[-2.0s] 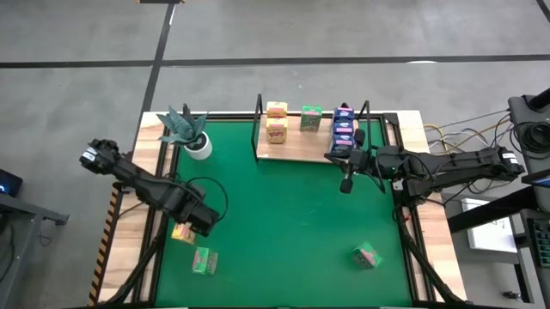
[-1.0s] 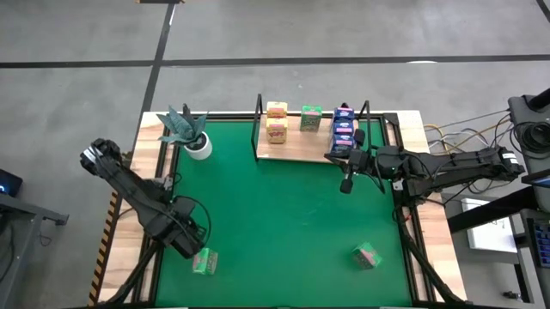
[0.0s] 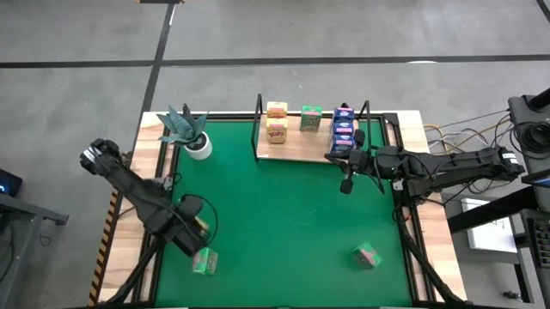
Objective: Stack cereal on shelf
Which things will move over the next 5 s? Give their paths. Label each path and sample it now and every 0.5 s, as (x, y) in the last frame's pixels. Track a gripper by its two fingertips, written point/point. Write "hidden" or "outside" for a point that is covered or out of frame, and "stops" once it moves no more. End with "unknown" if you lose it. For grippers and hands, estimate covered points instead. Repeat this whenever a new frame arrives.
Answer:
yellow cereal box: (197, 228) (242, 194) (276, 167) (277, 167) (284, 156) (281, 146) stops
robot's left gripper: (185, 223)/(193, 229) (227, 185)/(232, 194) (269, 160)/(268, 171) (271, 159)/(270, 169) (281, 147)/(278, 157) (277, 138)/(275, 147) (278, 137)/(276, 146) (279, 135)/(277, 144) (280, 133)/(278, 143) (280, 131)/(278, 142) (297, 129)/(297, 137)

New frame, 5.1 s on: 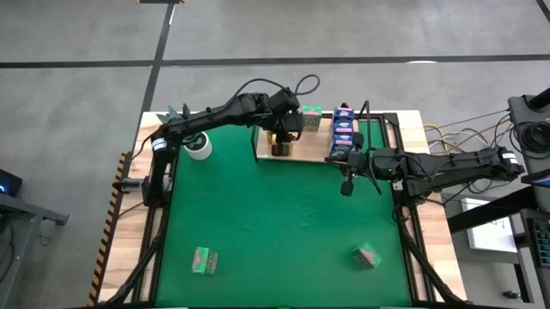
robot's left gripper: (296, 132)/(296, 137) (291, 139)/(291, 139) (287, 137)/(287, 137) (282, 138)/(282, 138) (284, 135)/(284, 135) (292, 128)/(292, 128) (288, 120)/(288, 120) stops

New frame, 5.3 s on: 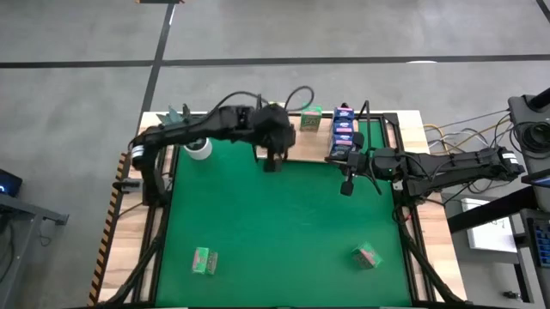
green cereal box: (367, 256) (367, 256) (367, 256) (367, 256) hidden (367, 256) (367, 256) (367, 256) hidden hidden (333, 228)
robot's left gripper: (291, 144)/(291, 144) (280, 181)/(280, 181) (261, 194)/(261, 194) stops
robot's right gripper: (324, 159)/(324, 159) (323, 162)/(323, 162) (315, 203)/(315, 203) (326, 230)/(326, 230) (362, 244)/(362, 244) (370, 255)/(376, 248) (369, 263)/(378, 252) (366, 263)/(374, 252) (366, 263)/(373, 254) (366, 261)/(371, 254) (339, 239)/(343, 232)

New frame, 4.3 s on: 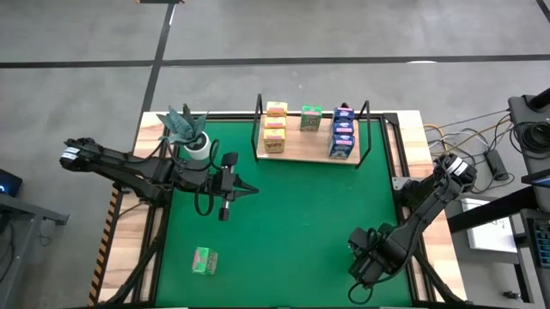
green cereal box: hidden (333, 228) (321, 211) (300, 182) (304, 151) (308, 137) stops
robot's left gripper: (258, 191)/(258, 191) (258, 191)/(258, 191) (252, 190)/(252, 190) (245, 187)/(245, 187) (245, 187)/(245, 187) (244, 187)/(244, 187) (239, 185)/(239, 185) stops
robot's right gripper: (366, 262)/(372, 254) (352, 252)/(356, 244) (323, 218)/(326, 211) (306, 184)/(308, 176) (307, 153)/(307, 145) (311, 138)/(310, 131) (307, 137)/(307, 129) (307, 138)/(307, 129) (307, 137)/(307, 126) (305, 129)/(305, 127) (306, 133)/(306, 133)

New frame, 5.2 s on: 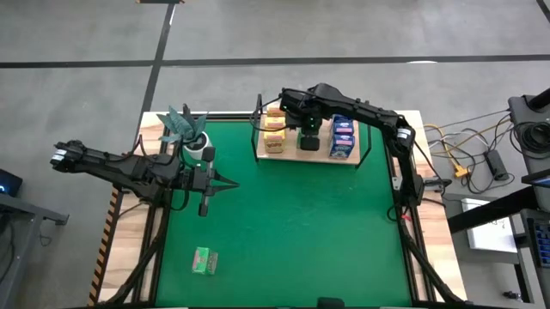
robot's right gripper: (307, 130)/(307, 130) (307, 127)/(307, 127) (305, 128)/(305, 128) (299, 141)/(299, 141) (308, 135)/(308, 135) (305, 138)/(305, 138) (296, 125)/(296, 125) (297, 126)/(297, 126) (300, 122)/(300, 122) (299, 121)/(299, 120) (303, 142)/(303, 142)

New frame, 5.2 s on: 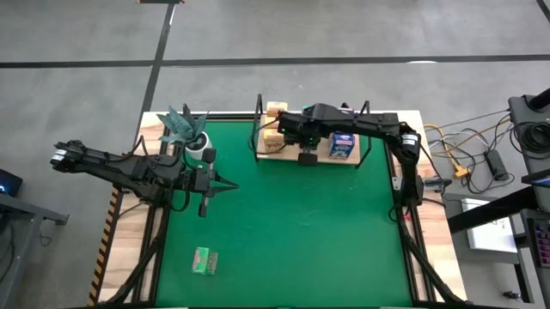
robot's left gripper: (238, 187)/(238, 187) (238, 187)/(238, 187) (238, 187)/(238, 187) (238, 187)/(238, 187) (238, 187)/(238, 187) (238, 187)/(238, 187) (238, 187)/(238, 187) (238, 187)/(238, 187) (241, 189)/(241, 189) (243, 193)/(243, 193) (232, 232)/(232, 232)
robot's right gripper: (306, 143)/(306, 142) (312, 138)/(312, 138) (311, 136)/(311, 136) (302, 139)/(302, 139) (303, 135)/(303, 134) (311, 138)/(311, 138) (312, 136)/(312, 136) (308, 141)/(308, 140) (297, 166)/(297, 165) (314, 173)/(314, 172) (320, 169)/(320, 169)

